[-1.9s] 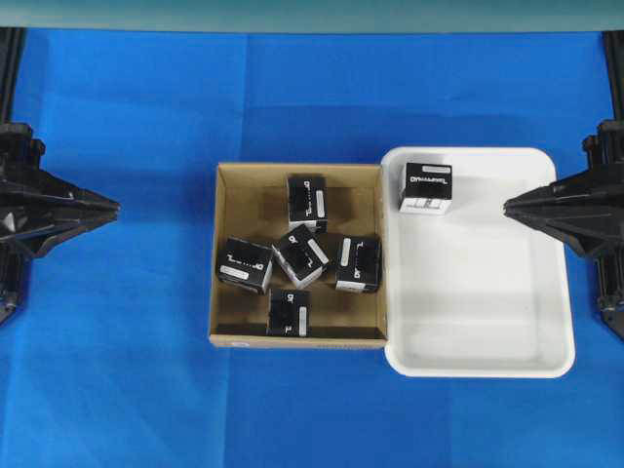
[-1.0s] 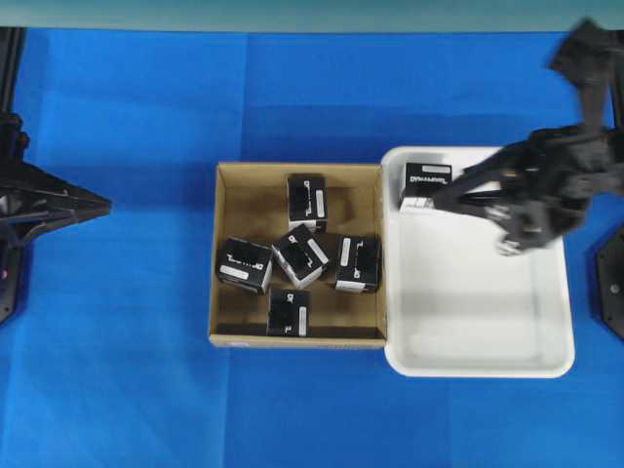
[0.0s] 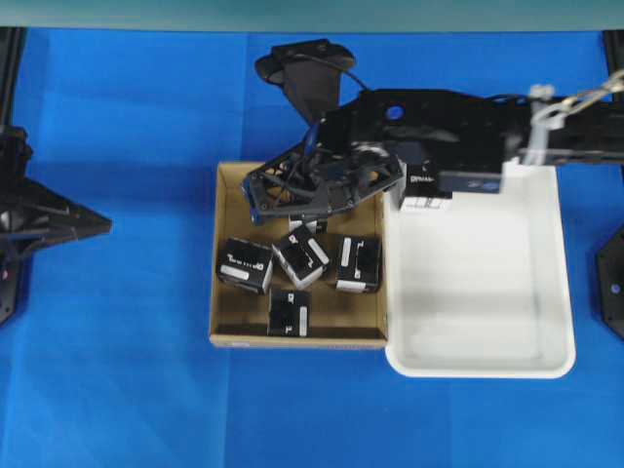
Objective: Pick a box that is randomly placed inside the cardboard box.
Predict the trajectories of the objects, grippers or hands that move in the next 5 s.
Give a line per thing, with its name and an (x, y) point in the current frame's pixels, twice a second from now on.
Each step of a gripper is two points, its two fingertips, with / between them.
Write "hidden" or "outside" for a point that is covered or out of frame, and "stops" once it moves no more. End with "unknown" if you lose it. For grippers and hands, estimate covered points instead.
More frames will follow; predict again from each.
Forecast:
small black Dynamixel box: (307, 203) (307, 203) (307, 203) (307, 203) (306, 202) (306, 202) (311, 195) (337, 175) (420, 170) (502, 189) (511, 193)
robot's left gripper: (109, 223)/(109, 224) (116, 234)/(116, 234) (117, 239)/(117, 239) (123, 243)/(122, 244) (122, 245)/(122, 245) (122, 245)/(122, 245) (116, 242)/(116, 242) (110, 240)/(110, 240) (102, 240)/(102, 240) (98, 238)/(98, 238) (96, 234)/(96, 234)
robot's right gripper: (296, 201)/(297, 201) (315, 170)/(320, 168) (274, 185)/(333, 177) (268, 197)/(329, 191) (273, 202)/(333, 195) (275, 199)/(334, 196) (281, 197)/(317, 199) (312, 155)/(354, 157) (394, 153)/(440, 155) (472, 170)/(517, 175) (484, 181)/(525, 184)

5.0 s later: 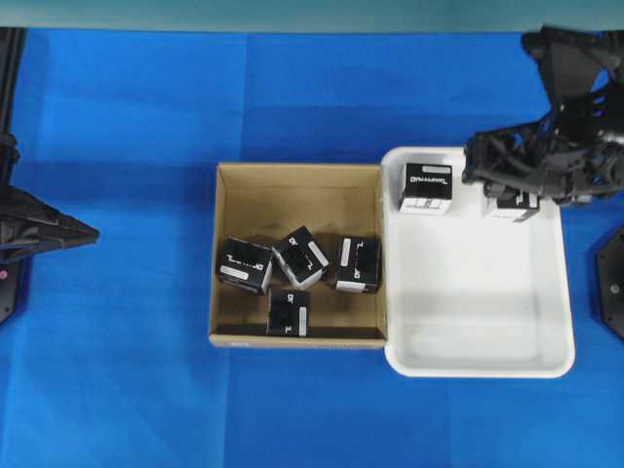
small black Dynamixel box: (511, 193) (500, 195) (491, 196) (482, 195) stops
robot's left gripper: (96, 234)/(96, 234) (101, 236)/(101, 236) (102, 236)/(102, 236) (104, 236)/(104, 236) (105, 232)/(105, 233) (106, 228)/(106, 228) (107, 220)/(107, 220) (102, 218)/(102, 218) (88, 219)/(88, 219) (82, 217)/(82, 217) (69, 210)/(69, 211)
robot's right gripper: (484, 181)/(525, 184) (485, 180)/(524, 183) (468, 189)/(505, 190) (465, 189)/(502, 190) (445, 185)/(504, 188) (445, 180)/(503, 183) (437, 149)/(493, 150) (410, 145)/(452, 124) (443, 181)/(456, 116) (512, 214)/(513, 126) (528, 227)/(527, 138)

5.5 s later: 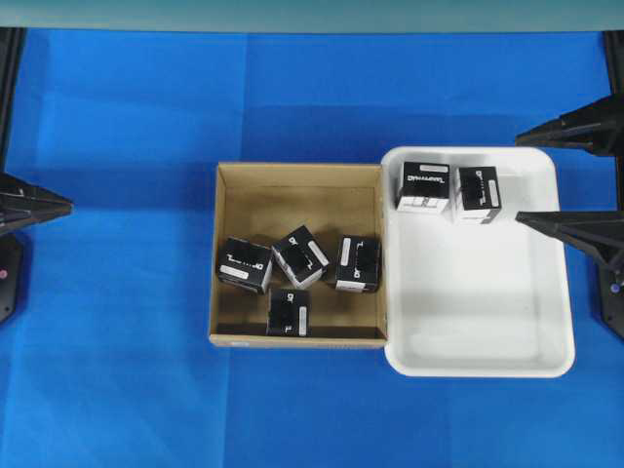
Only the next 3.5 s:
robot's left gripper: (67, 205)/(67, 205) (76, 214)/(76, 214) (78, 216)/(78, 216) (75, 215)/(75, 215) (72, 214)/(72, 214) (76, 216)/(76, 216) (82, 224)/(82, 224) (81, 223)/(81, 223)
robot's right gripper: (528, 228)/(527, 139) (528, 229)/(527, 140) (528, 229)/(528, 139) (522, 235)/(521, 147) (517, 238)/(517, 154) (529, 244)/(527, 163) (545, 247)/(544, 167) (538, 249)/(533, 165)

